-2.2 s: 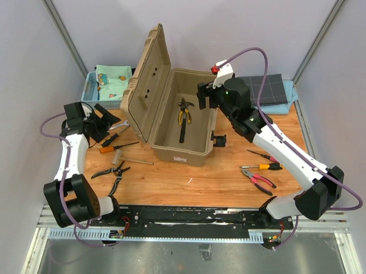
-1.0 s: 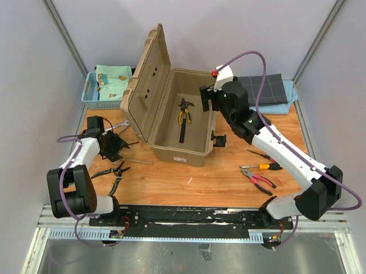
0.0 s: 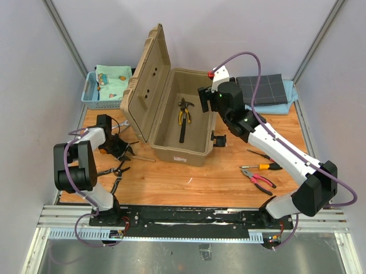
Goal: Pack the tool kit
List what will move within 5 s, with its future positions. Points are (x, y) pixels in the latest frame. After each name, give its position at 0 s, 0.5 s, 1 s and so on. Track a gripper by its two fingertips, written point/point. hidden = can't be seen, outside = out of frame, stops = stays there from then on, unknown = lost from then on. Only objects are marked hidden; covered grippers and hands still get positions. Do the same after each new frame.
wooden mallet: (133, 156) (124, 145) (116, 134) (96, 91) (77, 39) (92, 26) (114, 30) (135, 38) (151, 42) (159, 38) (182, 36)
robot's left gripper: (130, 158)/(133, 154) (130, 154)/(130, 154) (117, 134)/(117, 133) (97, 91)/(97, 90) (77, 40)/(77, 40) (95, 15)/(95, 15) (120, 34)/(120, 34) (147, 46)/(148, 46) (153, 48)/(153, 48) (153, 47)/(155, 46) (106, 28)/(111, 25)
robot's right gripper: (204, 97)/(223, 91) (205, 99)/(224, 92) (202, 100)/(224, 91) (200, 99)/(222, 90) (182, 82)/(201, 66) (171, 79)/(185, 57) (161, 78)/(172, 51) (147, 74)/(155, 55) (150, 62)/(156, 53) (158, 57)/(159, 56) (188, 53)/(190, 52)

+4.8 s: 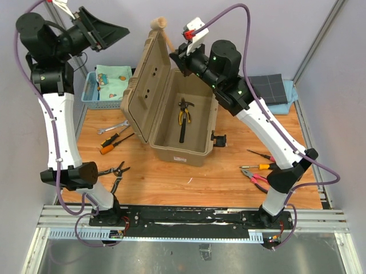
wooden mallet: (165, 36) (194, 59) (196, 88) (192, 104) (196, 116) (199, 121) stops
robot's left gripper: (123, 31)/(128, 29) (77, 32)/(83, 26) (70, 45)/(78, 38) (70, 50)/(79, 44) (76, 66)/(85, 59) (78, 90)/(84, 80) (90, 107)/(97, 100) (91, 117)/(105, 122) (97, 123)/(109, 133) (103, 130)/(113, 138) (111, 136)/(115, 140)
robot's right gripper: (172, 52)/(174, 52) (203, 71)/(204, 71) (198, 96)/(199, 96) (192, 111)/(193, 111) (186, 118)/(193, 117) (180, 107)/(194, 104) (182, 74)/(200, 71) (180, 81)/(200, 76) (181, 90)/(201, 84) (183, 89)/(203, 84) (188, 87)/(209, 82)

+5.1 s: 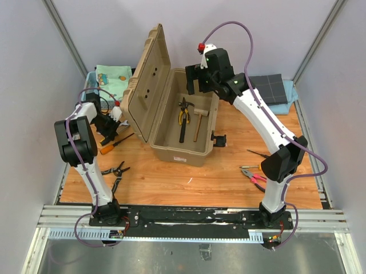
black and yellow screwdriver: (112, 137) (101, 115) (88, 62) (117, 32) (149, 36) (158, 38) (167, 41) (179, 46) (190, 65) (193, 93) (193, 110)
robot's left gripper: (112, 137)/(114, 138) (105, 116)/(106, 117) (85, 63)/(87, 64) (118, 32)/(119, 34) (154, 42)/(155, 43) (167, 48)/(168, 50) (173, 51)/(173, 53) (164, 34)/(168, 41) (80, 31)/(91, 29) (75, 57)/(89, 54) (83, 86)/(95, 81)
robot's right gripper: (188, 87)/(209, 82) (189, 87)/(209, 82) (184, 79)/(203, 74) (174, 68)/(190, 59) (169, 65)/(182, 54) (162, 67)/(173, 57) (163, 63)/(169, 58) (171, 63)/(175, 61) (189, 79)/(194, 78) (192, 110)/(197, 109) (190, 118)/(195, 118)

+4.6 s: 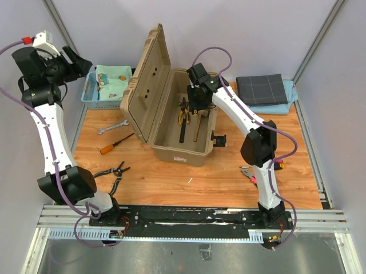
black and yellow screwdriver: (194, 102) (193, 113) (194, 120) stops
orange-handled screwdriver: (114, 145) (114, 145) (114, 145) (114, 145) (114, 145) (114, 145) (114, 145) (109, 131) (97, 91) (95, 48) (127, 31)
robot's left gripper: (77, 65)/(90, 61) (84, 92)/(96, 86) (94, 120)/(104, 111) (106, 139)/(112, 126) (95, 127)/(108, 123) (99, 139)/(110, 146) (109, 140)/(116, 148) (112, 144)/(112, 144) (87, 100)/(89, 100) (97, 51)/(99, 52) (131, 35)/(132, 37)
robot's right gripper: (192, 110)/(197, 110) (190, 122)/(195, 122) (187, 124)/(197, 124) (184, 117)/(198, 116) (181, 97)/(200, 94) (183, 97)/(203, 94) (189, 98)/(208, 96) (192, 96)/(211, 94) (188, 93)/(207, 91) (182, 87)/(200, 84) (178, 85)/(194, 80)

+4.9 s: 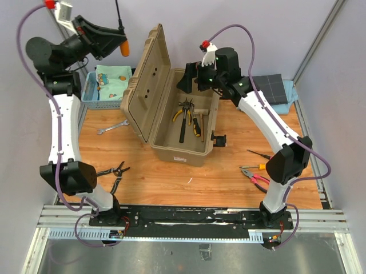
orange-handled screwdriver: (121, 30) (166, 43) (183, 51) (188, 51) (193, 51) (198, 63) (198, 95) (193, 109) (190, 121) (189, 127) (189, 127)
robot's left gripper: (124, 34)/(126, 36) (169, 48)/(169, 49) (184, 58)/(185, 59) (186, 60)/(187, 62) (188, 61)/(188, 62) (168, 23)/(175, 35) (95, 27)/(110, 24) (79, 71)/(90, 60) (93, 97)/(99, 82) (99, 105)/(102, 90) (98, 101)/(108, 92)
robot's right gripper: (178, 85)/(194, 81) (179, 74)/(194, 65) (177, 77)/(189, 66) (177, 73)/(186, 65) (178, 72)/(181, 70) (191, 74)/(195, 73) (191, 110)/(196, 111) (186, 124)/(190, 124) (187, 129)/(193, 129) (182, 127)/(197, 126) (182, 106)/(202, 102)

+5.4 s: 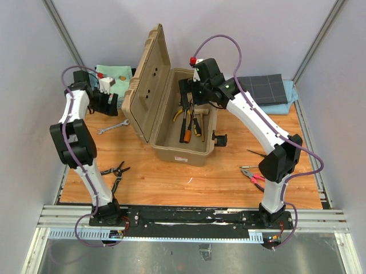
silver wrench: (113, 127) (113, 127) (113, 127) (113, 127) (113, 127) (114, 127) (114, 127) (115, 131) (116, 136) stops
robot's left gripper: (105, 109)/(117, 114) (107, 115)/(113, 125) (110, 118)/(113, 127) (113, 122)/(115, 129) (113, 121)/(116, 129) (114, 124)/(116, 129) (115, 126)/(116, 128) (116, 129)/(116, 129) (117, 134)/(117, 134) (110, 130)/(113, 138) (112, 131)/(113, 139)
robot's right gripper: (182, 104)/(201, 99) (182, 103)/(202, 99) (182, 104)/(201, 99) (181, 107)/(200, 103) (184, 107)/(202, 102) (185, 105)/(203, 101) (184, 109)/(203, 106) (184, 108)/(202, 105) (184, 110)/(202, 107) (185, 112)/(203, 110) (185, 112)/(203, 110)

